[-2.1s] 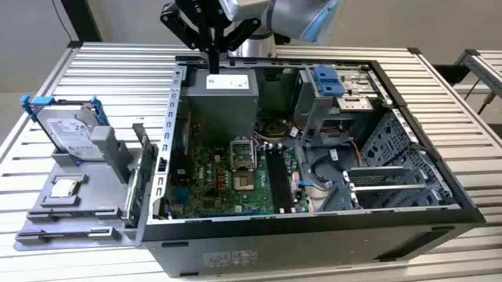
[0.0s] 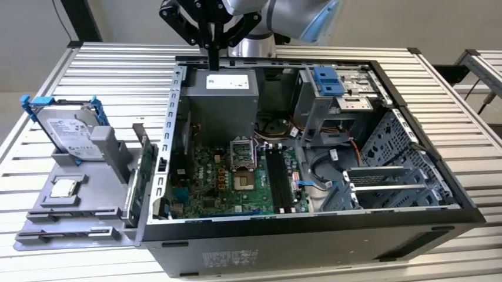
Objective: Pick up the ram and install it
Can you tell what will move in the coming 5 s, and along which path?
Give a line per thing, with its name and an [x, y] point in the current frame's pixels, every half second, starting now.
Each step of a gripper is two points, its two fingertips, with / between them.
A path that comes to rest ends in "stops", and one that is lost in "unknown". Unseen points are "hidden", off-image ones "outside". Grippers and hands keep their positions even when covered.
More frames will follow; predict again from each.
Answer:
gripper: [214, 69]/[214, 69] [214, 68]/[214, 68] [211, 68]/[211, 68] [205, 68]/[205, 68] [194, 68]/[194, 68] [180, 69]/[180, 69] [165, 69]/[165, 69] [149, 70]/[149, 70] [137, 71]/[137, 71] [125, 72]/[125, 72] [115, 73]/[115, 73]

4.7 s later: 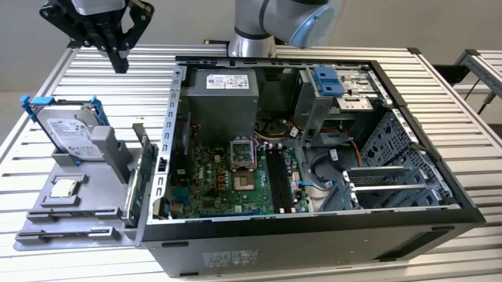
gripper: [121, 72]/[121, 72] [110, 74]/[110, 74] [101, 76]/[101, 76] [92, 78]/[92, 78] [83, 79]/[83, 79] [74, 81]/[74, 81] [65, 83]/[65, 83] [57, 84]/[57, 84] [48, 86]/[48, 86] [41, 86]/[41, 86] [40, 87]/[40, 87]

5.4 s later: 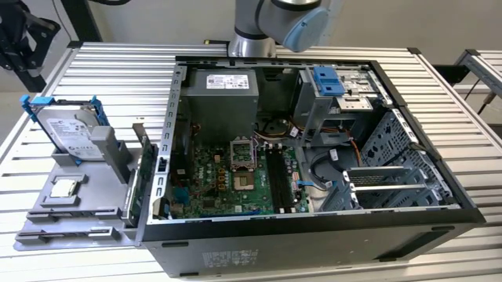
gripper: [36, 93]/[36, 93] [26, 105]/[26, 105] [16, 117]/[16, 117] [6, 131]/[6, 131] outside outside outside stops

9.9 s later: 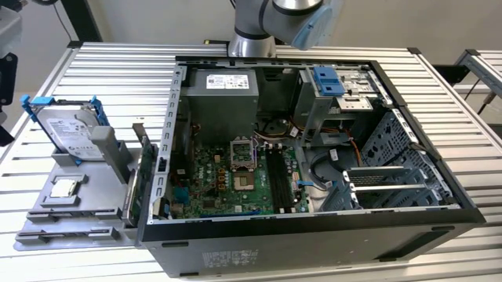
gripper: [2, 147]/[2, 147] [3, 147]/[3, 147] [4, 148]/[4, 148] [5, 148]/[5, 148] [6, 149]/[6, 149] [7, 149]/[7, 149] [7, 150]/[7, 150] [3, 152]/[3, 152] [2, 152]/[2, 152] [2, 152]/[2, 152] [8, 120]/outside

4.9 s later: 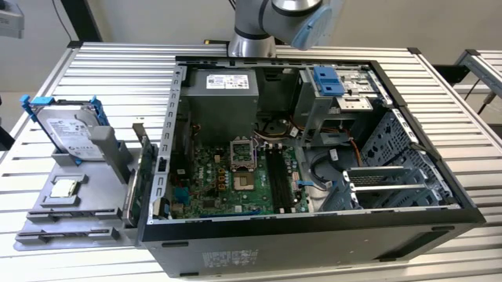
gripper: [8, 120]/outside [8, 120]/outside [7, 121]/outside [8, 127]/outside [11, 135]/outside [15, 140]/outside [20, 145]/outside [24, 149]/outside [28, 154]/outside [30, 160]/[0, 218] [31, 168]/[1, 227]

